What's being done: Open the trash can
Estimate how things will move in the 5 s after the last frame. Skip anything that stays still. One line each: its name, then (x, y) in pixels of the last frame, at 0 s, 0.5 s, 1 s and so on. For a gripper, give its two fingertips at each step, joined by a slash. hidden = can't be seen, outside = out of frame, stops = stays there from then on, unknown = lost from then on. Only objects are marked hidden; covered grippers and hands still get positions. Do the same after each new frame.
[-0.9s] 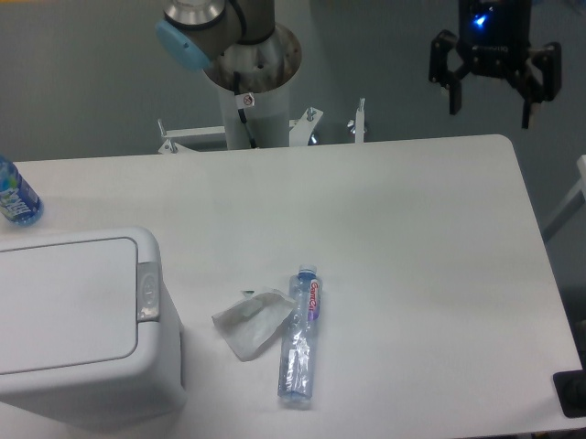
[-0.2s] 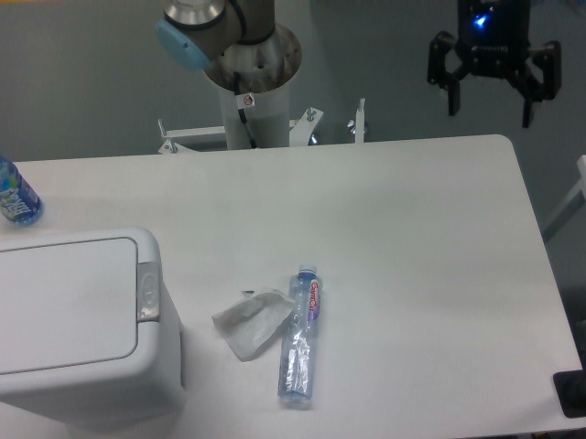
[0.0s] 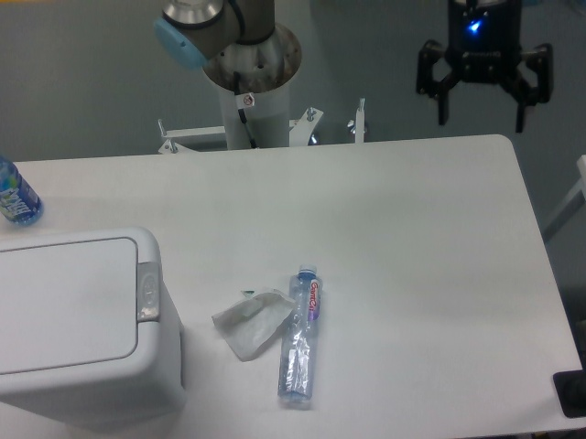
gripper: (523, 125)/(451, 119) (454, 171)/(379, 176) (324, 244)/(252, 250) (250, 279)/(174, 278) (226, 290)/(151, 288) (221, 295)/(147, 293) stops

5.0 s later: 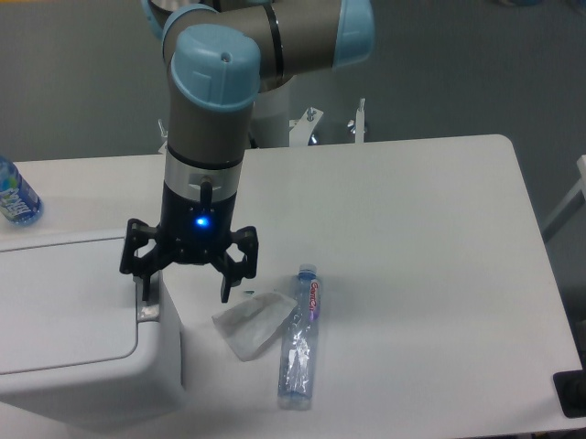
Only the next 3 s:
gripper: (222, 298)/(148, 296) (222, 299)/(149, 297) (222, 300)/(149, 299) (223, 301)/(150, 300) (230, 301)/(158, 301) (306, 288)/(231, 292) (447, 235)/(371, 249)

